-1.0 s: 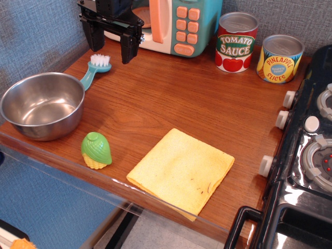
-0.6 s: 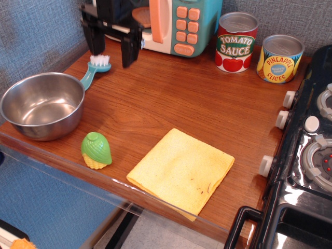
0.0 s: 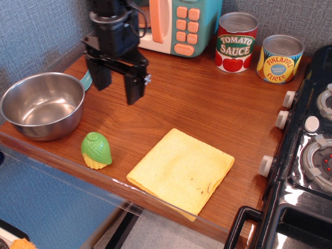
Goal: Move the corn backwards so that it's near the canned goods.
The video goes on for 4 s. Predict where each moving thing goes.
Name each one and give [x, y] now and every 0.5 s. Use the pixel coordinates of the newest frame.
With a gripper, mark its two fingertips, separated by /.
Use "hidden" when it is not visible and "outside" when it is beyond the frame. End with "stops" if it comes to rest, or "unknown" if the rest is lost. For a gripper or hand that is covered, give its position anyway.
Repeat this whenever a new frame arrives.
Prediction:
green and yellow toy corn: [96, 151] [96, 151] [96, 151] [96, 151] [116, 131] [169, 106] [228, 100] [231, 97] [231, 97]
black robot gripper: [103, 88]/[134, 102] [87, 118]/[115, 136] [86, 130]/[114, 150] [84, 141]/[107, 157] [103, 123]/[124, 136] [157, 99]/[179, 111] [218, 94]/[239, 105] [218, 87]/[245, 100] [211, 69]/[241, 79]

